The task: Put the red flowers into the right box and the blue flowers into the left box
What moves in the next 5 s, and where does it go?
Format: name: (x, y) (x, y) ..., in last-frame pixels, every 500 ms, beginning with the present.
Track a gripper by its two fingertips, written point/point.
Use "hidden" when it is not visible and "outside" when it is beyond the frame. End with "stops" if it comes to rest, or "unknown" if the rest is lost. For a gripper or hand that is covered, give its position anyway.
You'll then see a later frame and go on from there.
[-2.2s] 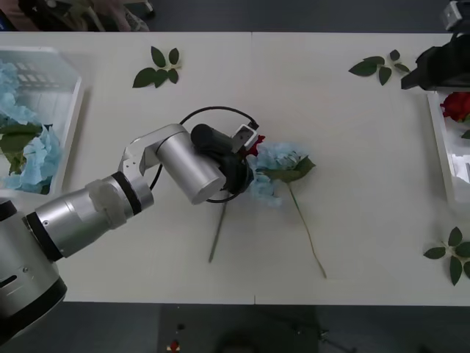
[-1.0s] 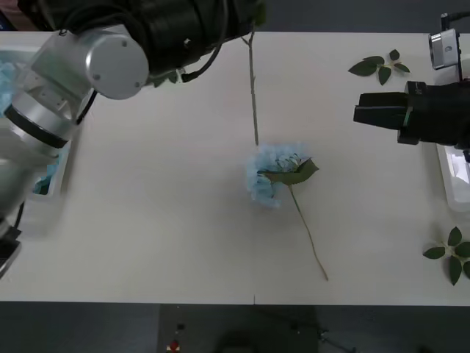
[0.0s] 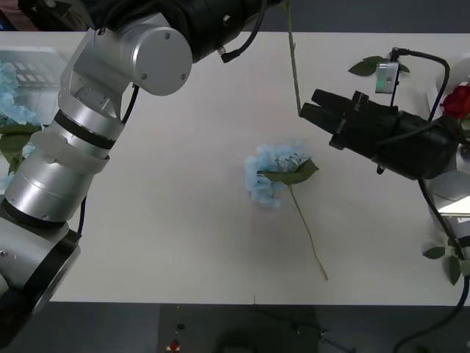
red rose with stem: (290, 24) (287, 24) (284, 24) (278, 24) (277, 24) (289, 25) (304, 26) (448, 44) hidden hidden hidden
robot's left gripper: outside outside outside outside outside outside outside (240, 159)/(204, 165) (199, 171)/(167, 155) (151, 148)/(127, 119) (176, 138)/(155, 106)
robot's right gripper: (303, 106)/(312, 95) (281, 79)/(294, 68) (259, 62)/(264, 59) (256, 64)/(256, 64) (256, 64)/(256, 64) (256, 64)/(256, 64) (291, 77)/(292, 77) (463, 113)/(463, 113) outside outside outside

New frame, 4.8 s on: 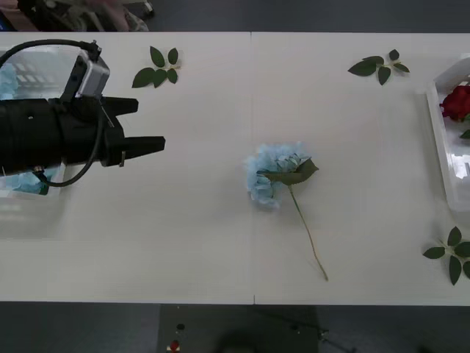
blue hydrangea with stem: (283, 184) (283, 184) (283, 184) (283, 184) (283, 184) (283, 184) (282, 183) (287, 121) (266, 54) (248, 24) (238, 13)
robot's left gripper: (162, 139)/(138, 106) (190, 148)/(171, 111) (193, 156)/(178, 113) (196, 141)/(179, 99) (146, 133)/(131, 86) (139, 125)/(124, 82) (139, 125)/(124, 82) (139, 125)/(124, 82) (139, 124)/(124, 83) (212, 105)/(199, 90) (257, 89)/(238, 79)
robot's right gripper: outside (419, 119)/(446, 120) (367, 171)/(403, 173) (303, 214)/(336, 206) (281, 202)/(311, 199) (277, 201)/(305, 194) (285, 198)/(292, 197) (283, 159)/(283, 159) (262, 62)/(262, 62) (256, 28)/(256, 28) (232, 20)/(233, 20)

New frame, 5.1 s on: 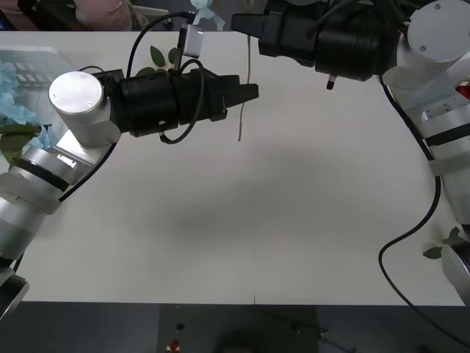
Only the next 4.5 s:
blue hydrangea with stem: (236, 11) (239, 11) (217, 9) (85, 14) (20, 41) (27, 79) (33, 88) stops
robot's left gripper: (256, 88)/(241, 80) (252, 89)/(252, 89) (243, 85)/(243, 85) (92, 87)/(92, 87) outside outside outside (35, 67)/(18, 48) (178, 117)/(159, 85) (175, 152)/(162, 111)
robot's right gripper: (233, 18)/(233, 18) (236, 20)/(236, 20) (227, 24)/(239, 25) (256, 39)/(271, 28) (336, 47)/(338, 30) (344, 40)/(344, 20) (327, 76)/(328, 42) (329, 83)/(328, 47) stops

